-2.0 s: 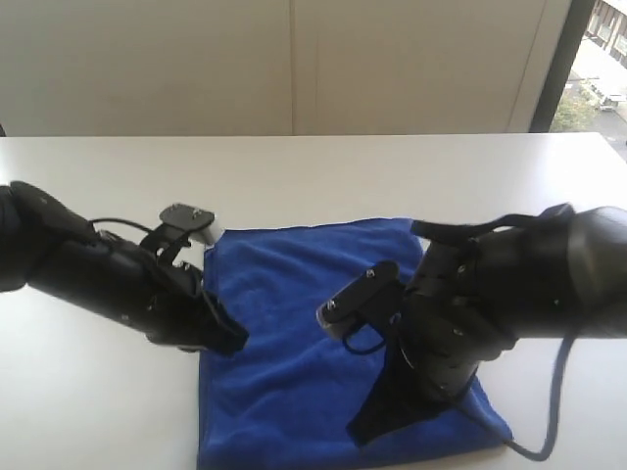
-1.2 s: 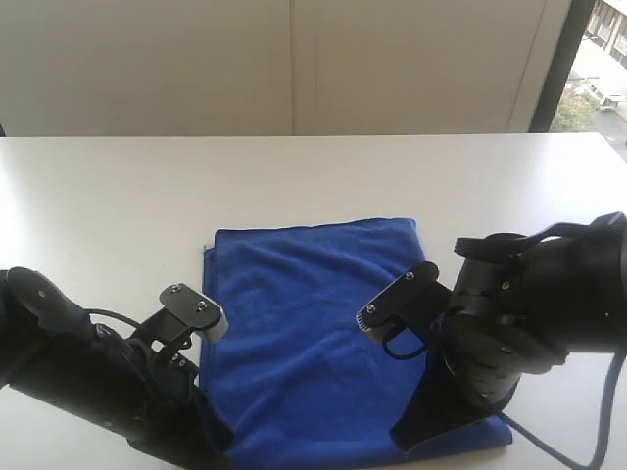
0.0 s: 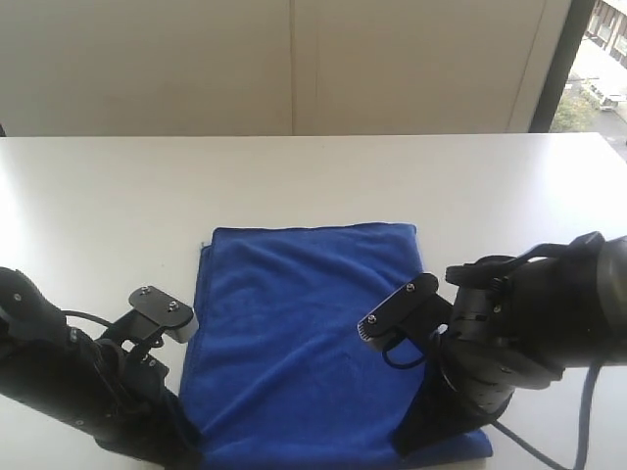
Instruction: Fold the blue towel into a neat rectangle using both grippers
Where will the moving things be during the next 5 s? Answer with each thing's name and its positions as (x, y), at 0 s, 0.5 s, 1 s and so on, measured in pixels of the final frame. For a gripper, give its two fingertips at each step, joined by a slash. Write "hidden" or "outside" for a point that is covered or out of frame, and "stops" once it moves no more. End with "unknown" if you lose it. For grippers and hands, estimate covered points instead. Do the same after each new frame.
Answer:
robot's left gripper: (187, 443)/(190, 445) (213, 387)/(216, 388) (236, 266)/(239, 267) (240, 272)/(243, 273) (214, 268)/(216, 269) (217, 227)/(220, 228) (257, 348)/(258, 351) (160, 398)/(161, 403) (189, 411)/outside (200, 404)/outside (200, 405)/outside
robot's right gripper: (459, 411)/(459, 411) (430, 327)/(430, 327) (416, 251)/(416, 251) (386, 260)/(386, 260) (394, 258)/(394, 258) (397, 207)/(397, 207) (434, 251)/(434, 251) (488, 374)/(488, 374) (499, 438)/(486, 370) (486, 449)/(477, 379) (472, 463)/(461, 399)

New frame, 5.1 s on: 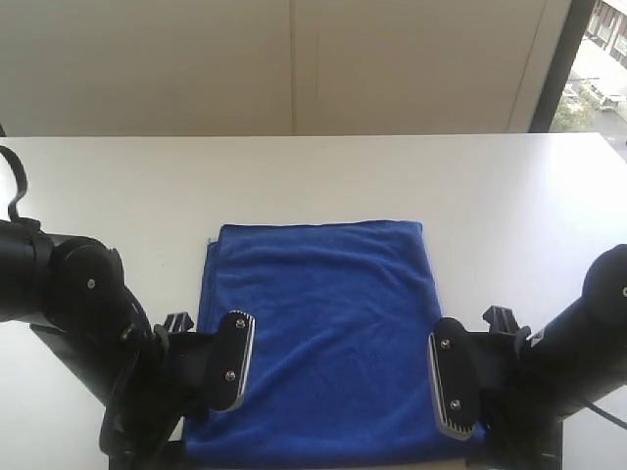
blue towel: (324, 346) (322, 348) (290, 374) (291, 358) (290, 339) (283, 324) (277, 317) (276, 316) (270, 315) (269, 314) (277, 313)
robot's left gripper: (199, 411)/outside (200, 426)/(196, 462) outside (154, 431)/(153, 442) (160, 350)/(162, 359) (155, 294)/(159, 301) (156, 289)/(160, 295) (157, 297)/(161, 303) (149, 288)/(167, 315) (153, 255)/(179, 293) (165, 261)/(174, 272)
robot's right gripper: (472, 466)/(461, 403) (469, 453)/(465, 431) outside/(474, 468) (459, 395)/(459, 393) (447, 305)/(448, 304) (414, 262)/(415, 261) (398, 256)/(398, 255) (393, 262)/(393, 261) (384, 265)/(403, 232) (383, 215)/(406, 181) (374, 255)/(376, 252)

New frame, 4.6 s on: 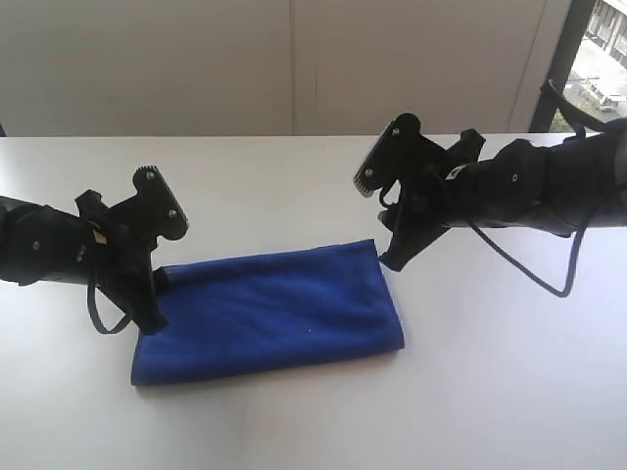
blue towel: (268, 313) (280, 313) (291, 313) (301, 314) (307, 314) (313, 315) (312, 312) stops
robot's left gripper: (153, 249)/(180, 287) (180, 278)/(182, 281) (177, 320)/(179, 322) (174, 324)/(177, 327) (191, 265)/(193, 267) (226, 271)/(228, 273) (217, 269)/(219, 271) (154, 142)/(158, 144) (6, 385)/(10, 387) (7, 420)/(11, 422) outside
robot's right gripper: (380, 224)/(404, 188) (359, 263)/(360, 262) (349, 315)/(349, 315) (384, 320)/(385, 320) (376, 250)/(376, 249) (389, 271)/(389, 271) (391, 260)/(391, 260) (431, 152)/(431, 152) (557, 358)/(558, 358) (559, 381)/(559, 381) (559, 381)/(559, 381)

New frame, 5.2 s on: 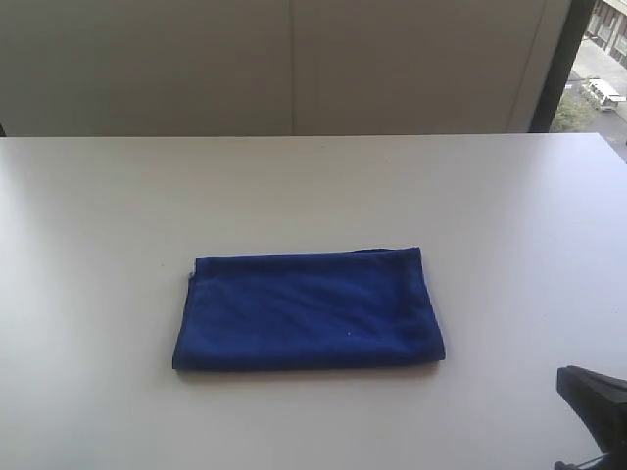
robot's right gripper: (559, 381)/(559, 381) (559, 382)/(559, 382) (559, 382)/(559, 382) (572, 377)/(572, 376) outside outside outside outside outside outside outside

